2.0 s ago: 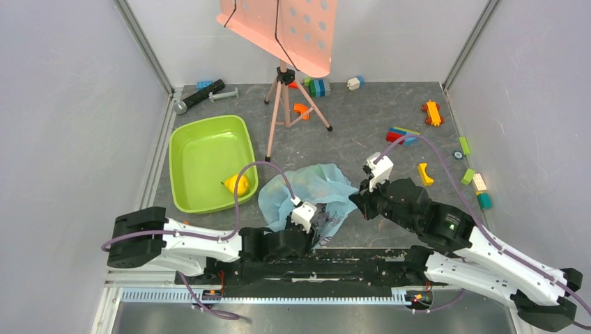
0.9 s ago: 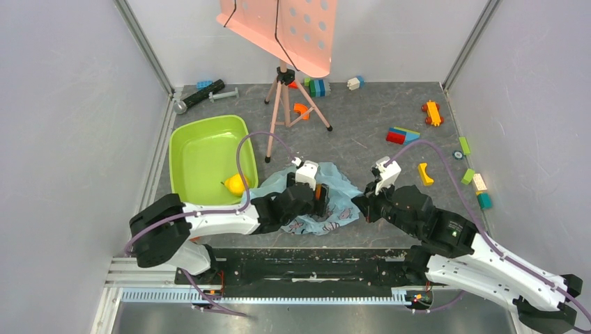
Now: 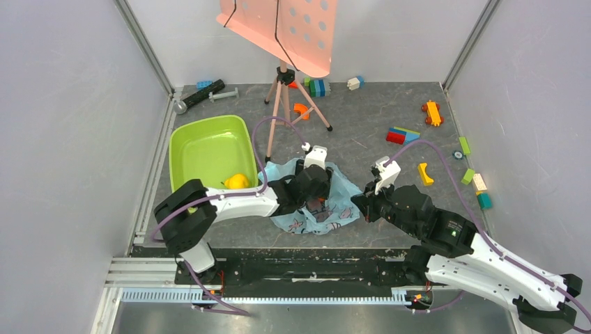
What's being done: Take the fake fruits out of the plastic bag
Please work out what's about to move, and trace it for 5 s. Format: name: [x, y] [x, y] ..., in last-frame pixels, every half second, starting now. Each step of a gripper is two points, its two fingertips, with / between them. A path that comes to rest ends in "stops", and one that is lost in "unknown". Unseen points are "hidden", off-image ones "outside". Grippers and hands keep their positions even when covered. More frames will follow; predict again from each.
green and orange mango: [321, 191] hidden hidden hidden [334, 194] [323, 202] [305, 177] [271, 140] [240, 140] hidden hidden
robot's left gripper: [311, 179]/[328, 184] [313, 186]/[331, 192] [318, 191]/[332, 197] [317, 184]/[332, 192] [313, 200]/[324, 211] [303, 206]/[312, 221] [290, 182]/[300, 196] [257, 150]/[271, 156] [226, 159]/[241, 155] [225, 160]/[238, 153] [230, 164]/[243, 157]

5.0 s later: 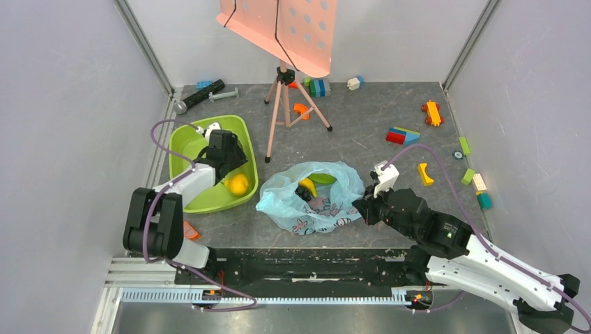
robot's left gripper: [231, 164]/[244, 157] [231, 164]/[248, 155] [223, 146]/[243, 134] [260, 137]/[285, 139] [314, 185]/[337, 201] [309, 207]/[328, 219] [301, 221]/[320, 232] [303, 187]/[327, 193] [303, 188]/[324, 192] [313, 188]/[333, 193] [301, 186]/[324, 189]

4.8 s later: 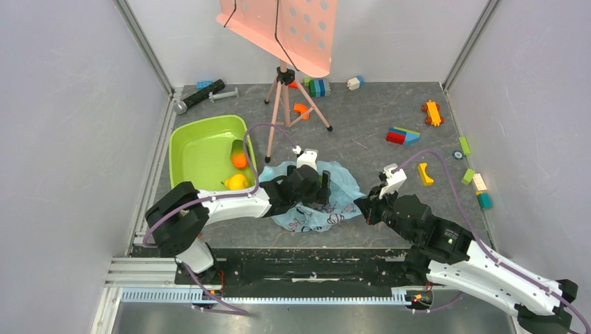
light blue plastic bag: [310, 196] [308, 193] [307, 192] [308, 191] [308, 191] [308, 193] [308, 193] [308, 193] [309, 191] [311, 187] [313, 181]
robot's left gripper: [306, 187]/[329, 192] [294, 180]/[318, 183] [285, 179]/[310, 183] [285, 181]/[308, 185] [289, 182]/[305, 185] [299, 183]/[315, 187] [298, 186]/[315, 191] [302, 186]/[318, 189] [306, 177]/[323, 178] [303, 169]/[322, 165] [309, 165]/[329, 161]

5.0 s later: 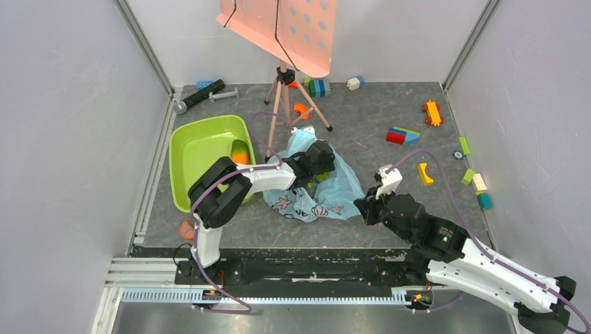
green star fruit: [320, 175] [320, 176] [318, 178] [314, 185] [309, 183] [287, 167] [236, 169] [222, 183] stops
robot's left gripper: [311, 165]/[329, 161] [313, 166]/[326, 163] [315, 161]/[329, 160] [307, 168]/[321, 170] [317, 172]/[328, 179] [274, 133]/[288, 138] [216, 150]/[230, 145] [211, 176]/[223, 168] [205, 179]/[217, 171] [203, 183]/[221, 171] [197, 159]/[218, 144]

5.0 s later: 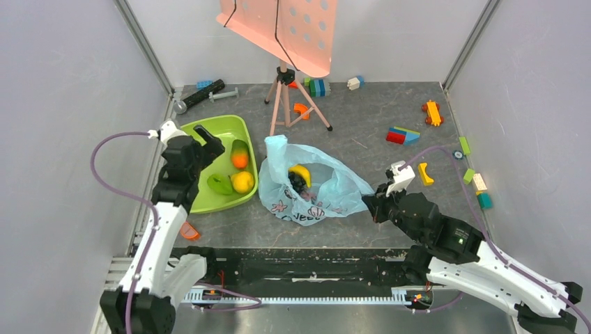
robot's left gripper: [197, 156]/[218, 140] [258, 142]/[279, 146] [305, 190]/[327, 201] [293, 213]/[307, 220] [285, 215]/[304, 222] [294, 191]/[318, 194] [301, 182]/[318, 183] [303, 177]/[319, 176] [290, 176]/[311, 174] [293, 177]/[315, 176] [299, 176]/[312, 175]
robot's right gripper: [363, 196]/[363, 196] [359, 196]/[359, 196] [360, 199]/[360, 199] [357, 200]/[357, 200] [348, 210]/[348, 210] stops

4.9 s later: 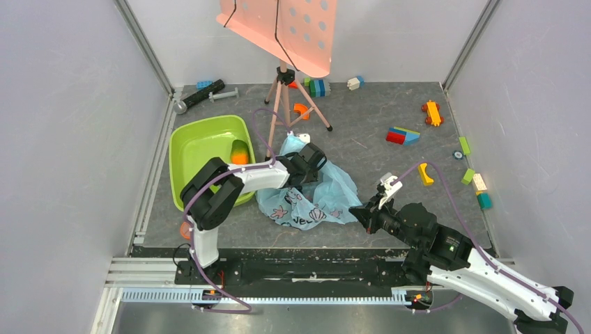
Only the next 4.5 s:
light blue plastic bag: [308, 186] [308, 189] [308, 190] [307, 192] [299, 194] [303, 195] [304, 195] [304, 194] [306, 189] [307, 185]
robot's left gripper: [298, 176]/[312, 175] [304, 174]/[313, 175] [305, 168]/[316, 169] [307, 196]/[315, 198] [279, 200]/[286, 201] [293, 178]/[311, 182] [305, 169]/[317, 170] [299, 180]/[316, 178] [294, 176]/[314, 173] [290, 173]/[311, 170]

